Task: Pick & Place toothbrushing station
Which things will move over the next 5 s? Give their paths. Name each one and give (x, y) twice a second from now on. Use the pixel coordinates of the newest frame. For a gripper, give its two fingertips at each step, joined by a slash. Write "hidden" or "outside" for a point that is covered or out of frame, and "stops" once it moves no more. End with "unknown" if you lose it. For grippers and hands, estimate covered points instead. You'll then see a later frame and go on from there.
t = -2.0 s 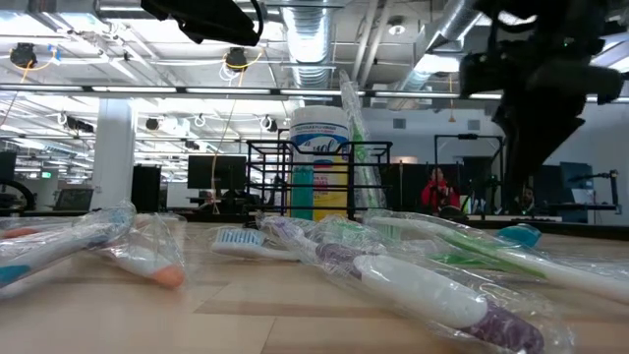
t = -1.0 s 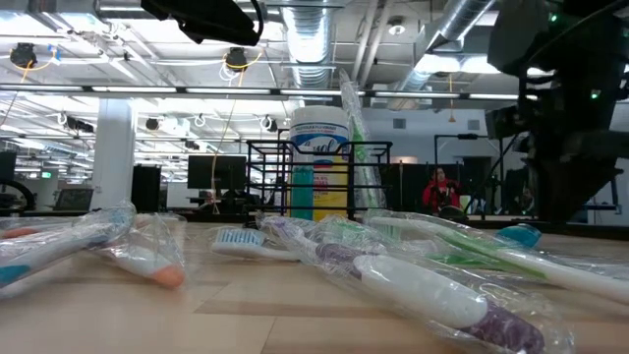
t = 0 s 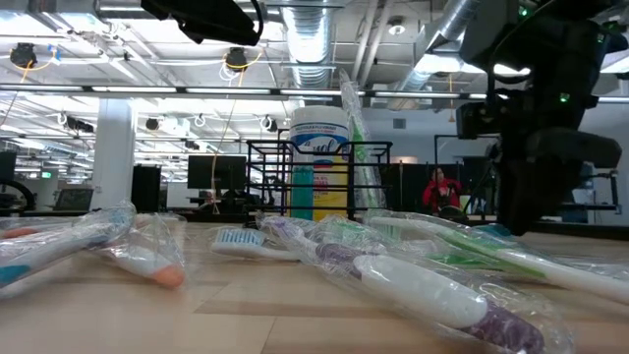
small teal mouthwash bottle: (490, 234) (481, 233) (481, 233) (481, 233) (481, 233) (481, 233) (477, 233) (470, 232) (457, 213) (436, 146) (399, 62)
robot's left gripper: (256, 40)/(252, 30) (256, 40)/(252, 30) (256, 40)/(252, 30) (256, 40)/(252, 30) (256, 40)/(252, 30) (257, 39)/(252, 30) (256, 39)/(252, 30) (257, 40)/(252, 30) (257, 39)/(252, 29) (263, 23)/(259, 5) (312, 21)/outside
robot's right gripper: (510, 235)/(498, 227) (493, 227)/(477, 222) (496, 228)/(475, 221) (497, 230)/(467, 219) (502, 238)/(469, 226) (493, 253)/(467, 243) (491, 249)/(474, 243) (490, 248)/(478, 244) (487, 227)/(475, 223) (467, 159)/(456, 156) (424, 75)/(415, 74)

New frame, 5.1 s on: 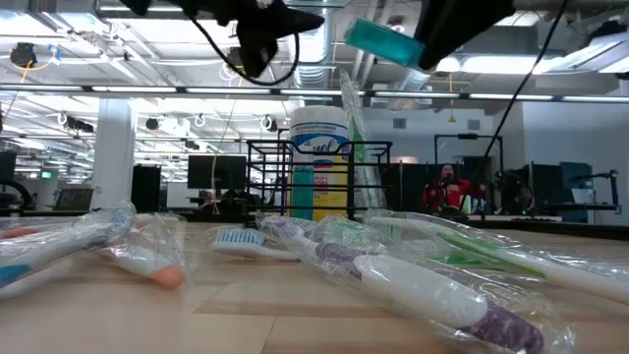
small teal mouthwash bottle: (390, 45) (380, 41) (362, 31) (349, 20) (337, 25) (320, 33) (314, 33) (308, 34) (313, 44) (299, 64) (281, 54)
robot's left gripper: (322, 22)/outside (335, 61)/(337, 34) (340, 40)/(340, 8) (339, 39)/(339, 7) (328, 50)/(331, 16) (313, 55)/(318, 20) (308, 51)/(311, 22) (309, 46)/(310, 28) (320, 55)/(319, 39) (308, 84)/(308, 70) (288, 62)/(288, 52)
robot's right gripper: (417, 68)/(409, 66) (405, 62)/(397, 60) (386, 52)/(379, 48) (376, 46)/(370, 42) (364, 70)/(357, 62) (340, 66)/(333, 57) (334, 56)/(326, 48) (342, 58)/(329, 44) (375, 65)/(365, 56) (386, 69)/(384, 64) (371, 59)/(375, 56)

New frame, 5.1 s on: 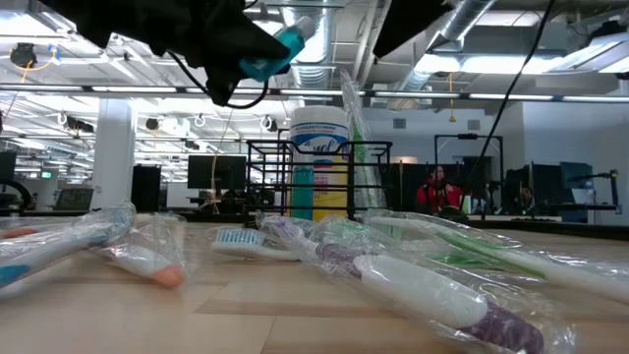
small teal mouthwash bottle: (277, 50) (280, 45) (284, 36) (288, 42) (298, 49) (303, 53) (304, 45) (307, 42) (315, 44) (322, 40) (326, 38)
robot's left gripper: (287, 66)/(287, 57) (291, 60)/(291, 51) (295, 52)/(295, 43) (300, 56)/(300, 47) (309, 75)/(310, 67) (313, 70)/(314, 61) (315, 61)/(316, 52) (318, 50)/(319, 41) (337, 57)/(338, 48) stops
robot's right gripper: (375, 54)/(380, 52) (414, 70)/(419, 69) (437, 36)/(438, 37) outside (357, 1)/(357, 4) (347, 9)/(350, 26) outside/(346, 28) outside/(343, 28) outside/(341, 27) (337, 5)/(339, 16) outside/(339, 25)

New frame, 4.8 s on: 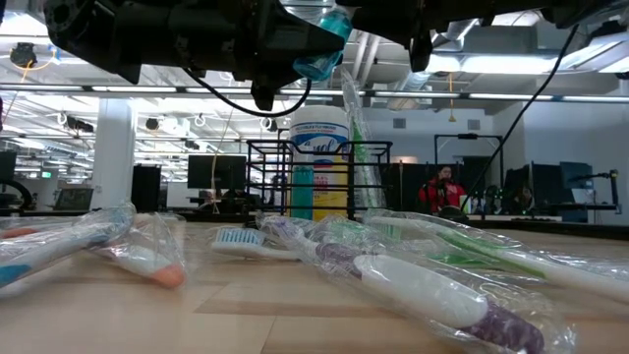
small teal mouthwash bottle: (326, 38) (326, 38) (328, 48) (334, 73) (337, 98) (329, 119) (322, 141) (316, 158) (310, 186) stops
robot's left gripper: (340, 56)/(341, 47) (340, 55)/(341, 46) (340, 59)/(341, 44) (294, 57)/(292, 41) (270, 70)/(267, 54) stops
robot's right gripper: (337, 2)/(339, 16) outside/(336, 13) (335, 5)/(336, 17) (336, 33)/(338, 43) (340, 65)/(343, 72) (315, 118)/(320, 122) (311, 119)/(316, 124) (310, 118)/(316, 124) (309, 117)/(316, 124) (316, 69)/(320, 81) (382, 100)/(383, 119)

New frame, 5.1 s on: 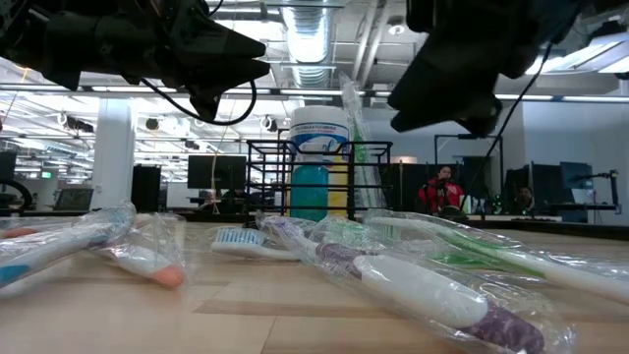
wrapped green and white toothbrush: (511, 256) (511, 256) (504, 253) (497, 251) (482, 234) (449, 162) (418, 95) (401, 69) (382, 53) (389, 38) (391, 41)
wrapped purple and white toothbrush: (405, 281) (405, 281) (403, 285) (401, 289) (415, 296) stops
wrapped toothbrush with blue bristles: (324, 254) (324, 254) (316, 253) (308, 251) stops
robot's right gripper: (393, 107)/(395, 126) (413, 153)/(416, 171) (419, 230)/(423, 242) (395, 235)/(400, 247) (383, 228)/(383, 228) (352, 117)/(352, 118) (355, 78)/(355, 78) (348, 42)/(348, 42) (334, 18)/(334, 18) (343, 3)/(343, 3) (379, 7)/(379, 7)

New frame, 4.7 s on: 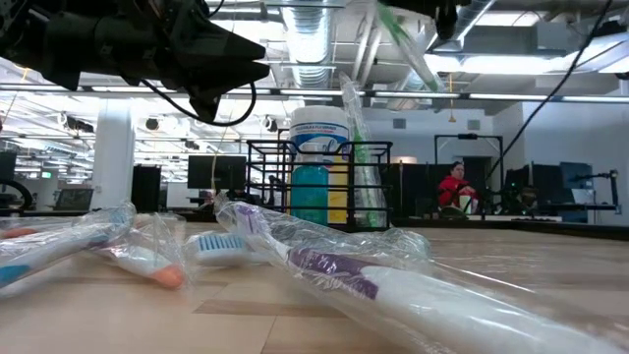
wrapped green and white toothbrush: (398, 32) (386, 46) (374, 60) (366, 85) (362, 103) (362, 114) (363, 124) (363, 138) (365, 147) stops
robot's left gripper: (267, 69)/(264, 54) (268, 69)/(264, 55) (268, 70)/(264, 55) (268, 70)/(264, 55) (268, 69)/(264, 55) (268, 70)/(264, 55) (268, 70)/(264, 55) (267, 70)/(264, 55) (267, 72)/(264, 57) (267, 74)/(263, 59) (250, 98)/(249, 85)
robot's right gripper: outside (366, 26)/(366, 26) (364, 27)/(364, 27) (358, 54)/(358, 54) (356, 61)/(356, 61) (355, 81)/(355, 81) (356, 84)/(356, 84) (355, 103)/(356, 104) (359, 112)/(360, 114) (362, 93)/(365, 101) (377, 78)/(380, 86)

